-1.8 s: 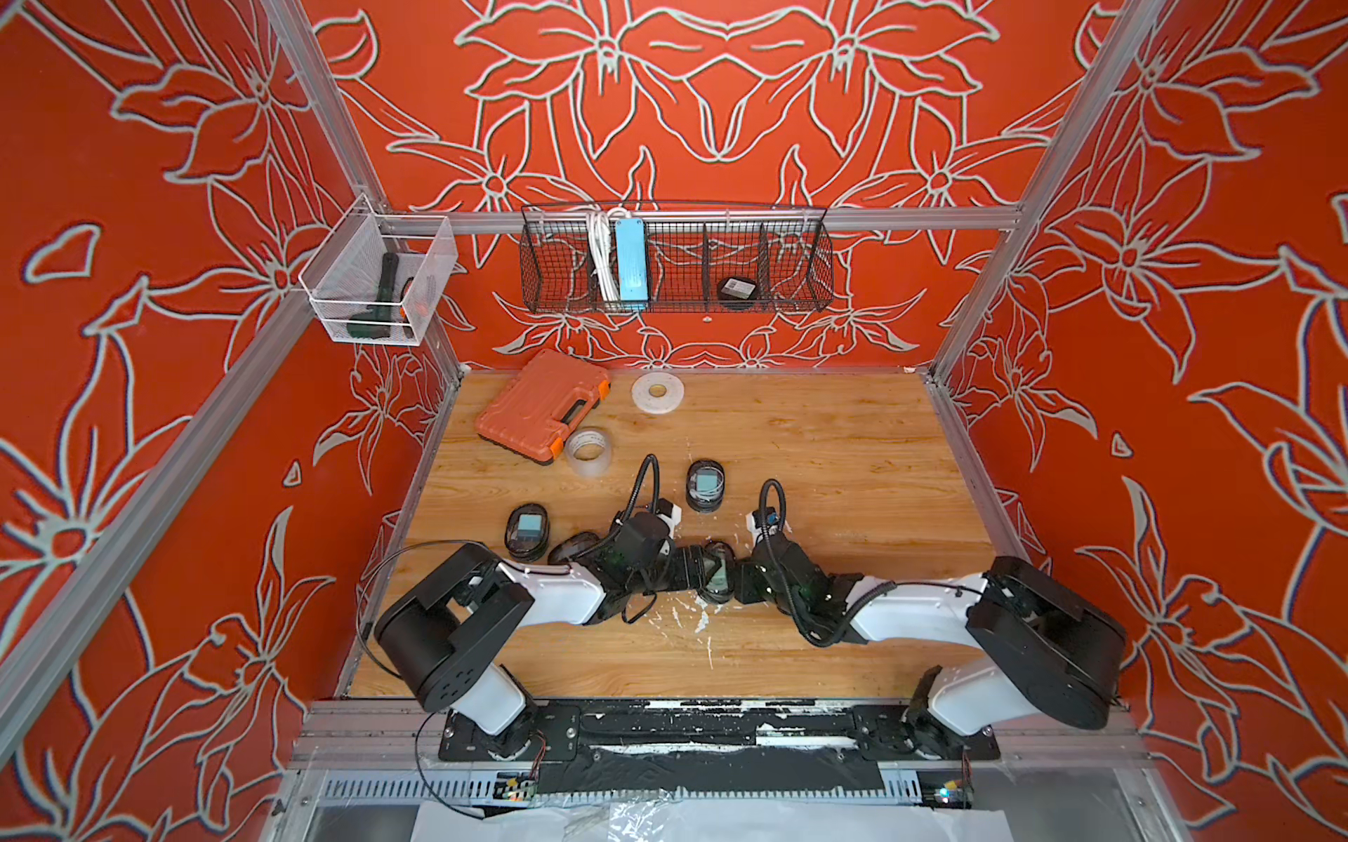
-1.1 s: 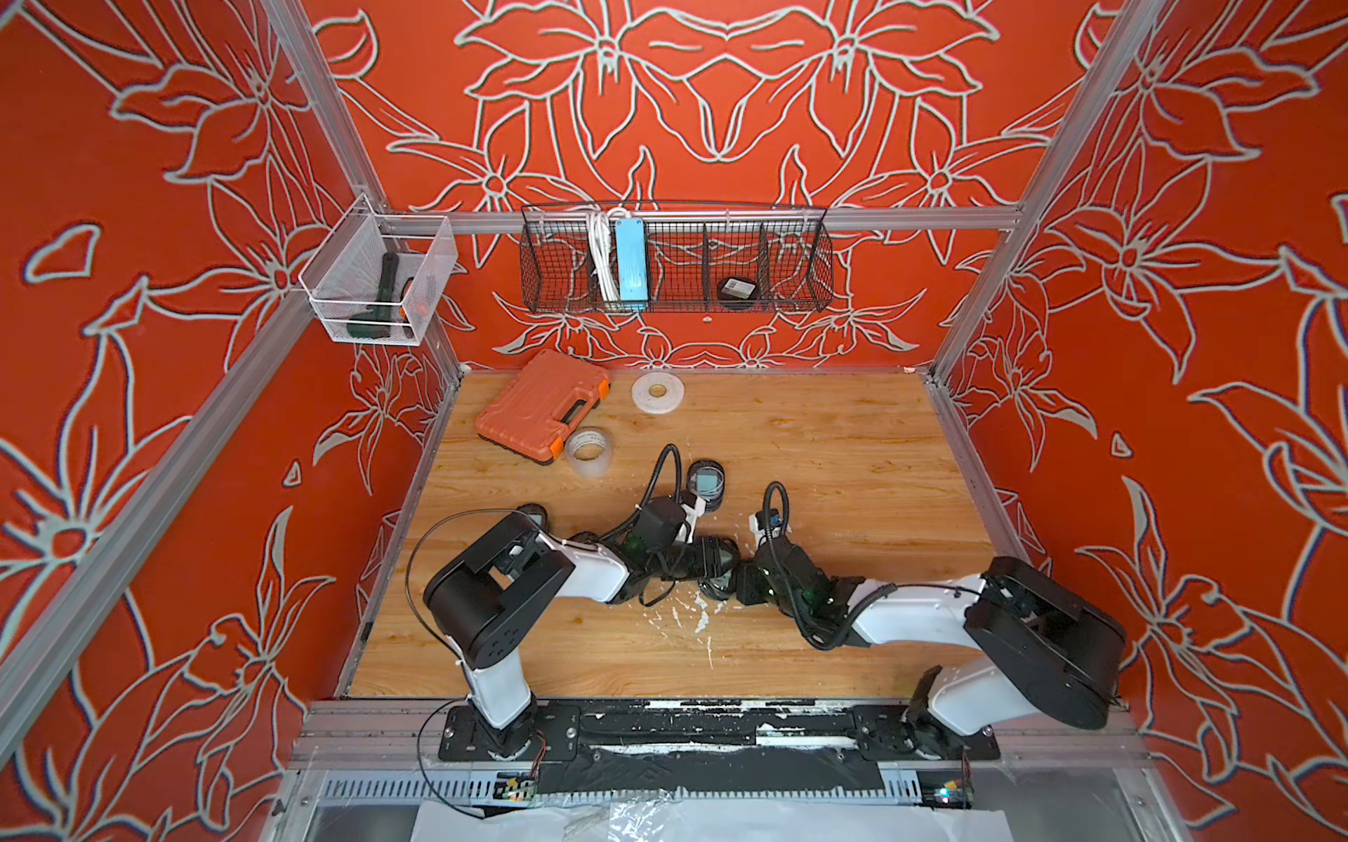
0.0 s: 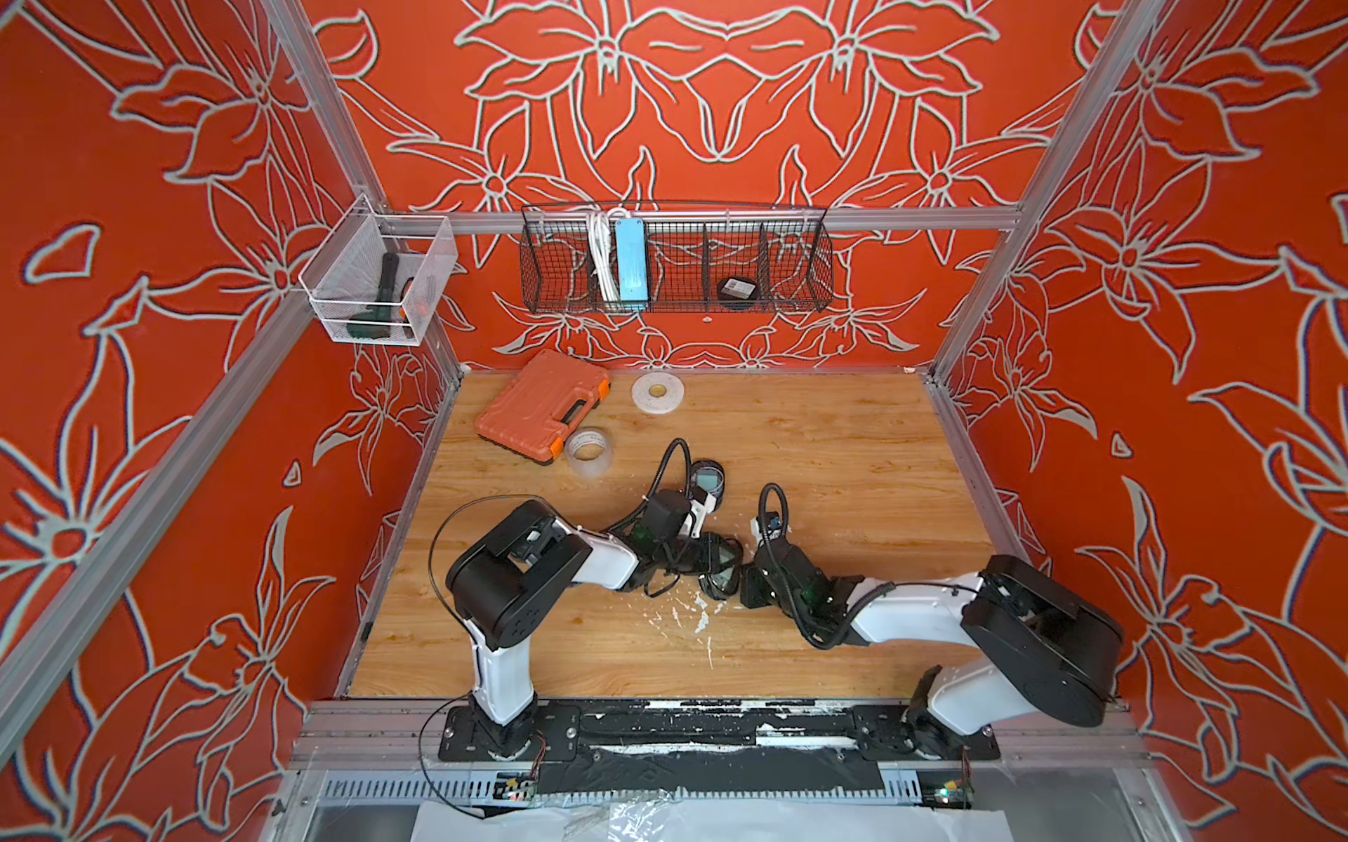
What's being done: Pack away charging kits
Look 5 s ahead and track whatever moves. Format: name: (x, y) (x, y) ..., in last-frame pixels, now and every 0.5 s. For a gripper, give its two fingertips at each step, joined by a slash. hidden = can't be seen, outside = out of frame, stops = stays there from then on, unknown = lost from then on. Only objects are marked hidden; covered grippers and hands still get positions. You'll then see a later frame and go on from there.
black oval zip case with green charger: (720, 566) (712, 562) (668, 495) (661, 490) (658, 490) (656, 490) (655, 489) (653, 488) (664, 513) (678, 543) (685, 552)
left gripper: (737, 560)/(729, 541) (725, 556)/(716, 539) (682, 486)/(666, 467) (676, 478)/(659, 459) (670, 478)/(652, 459) (667, 478)/(648, 459) (665, 478)/(646, 460) (664, 478)/(645, 461) (677, 506)/(663, 488) (693, 541)/(685, 522) (704, 547)/(695, 528)
right gripper: (739, 589)/(739, 566) (750, 573)/(744, 549) (716, 564)/(733, 545) (644, 556)/(661, 541) (640, 547)/(655, 536) (645, 540)/(659, 533) (656, 536)/(668, 530) (667, 531)/(678, 526) (692, 530)/(700, 525) (718, 526)/(725, 524) (712, 512)/(718, 507)

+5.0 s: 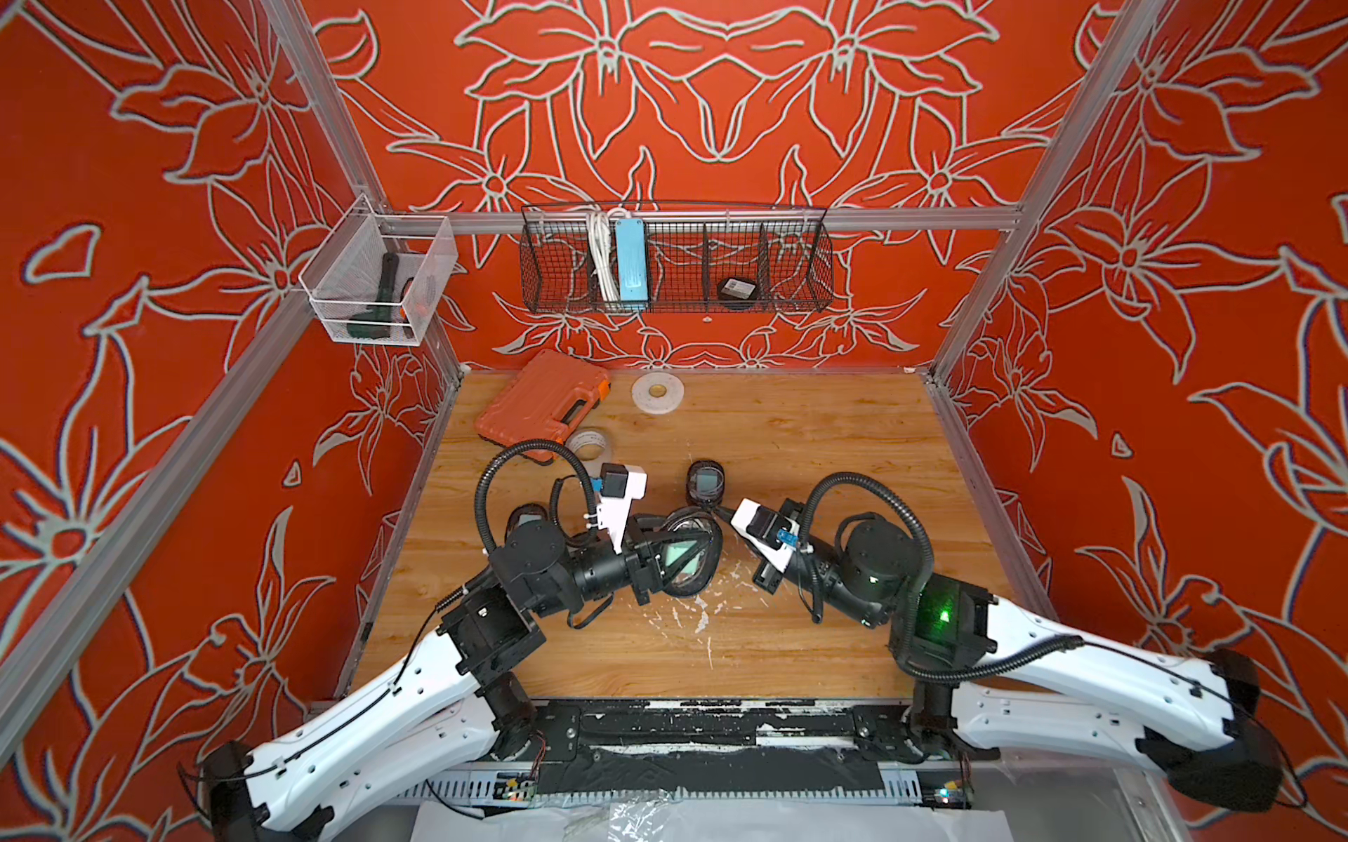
black oval zip case with green charger: (685, 552) (695, 530) (693, 507) (695, 500) (696, 495) (697, 492) (699, 492) (708, 498) (715, 506) (707, 521) (695, 538)
left gripper: (704, 547)/(695, 528) (712, 547)/(691, 518) (705, 555)/(670, 506) (696, 539)/(671, 477) (697, 523)/(675, 468) (704, 507)/(679, 471) (712, 497)/(687, 475) (726, 505)/(704, 484) (734, 512)/(713, 493) (722, 528)/(705, 507) (707, 546)/(693, 523)
right gripper: (712, 512)/(718, 507) (718, 501)/(725, 497) (723, 483)/(727, 479) (730, 475)/(733, 469) (735, 470)/(737, 464) (738, 468)/(740, 462) (738, 466)/(741, 461) (739, 464)/(743, 459) (731, 473)/(735, 467) (751, 472)/(749, 453) (778, 468)/(769, 432)

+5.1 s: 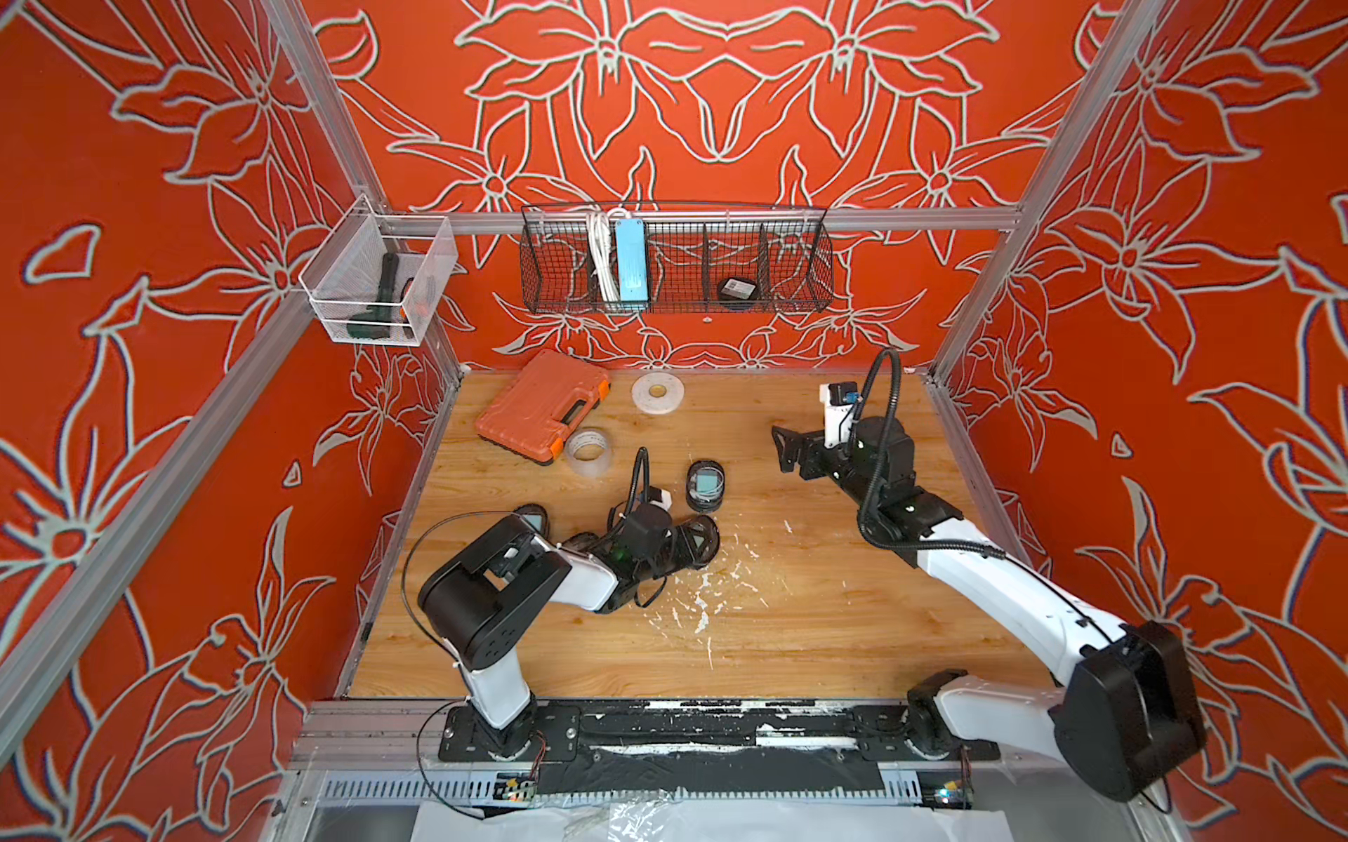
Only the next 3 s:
left gripper: (704, 549)/(691, 526) (675, 535)/(655, 518) (562, 476)/(516, 488) (564, 484)/(514, 490) (565, 492)/(512, 491) stops
right gripper: (784, 467)/(773, 427) (828, 477)/(826, 439) (849, 497)/(851, 478) (856, 507)/(859, 486) stops

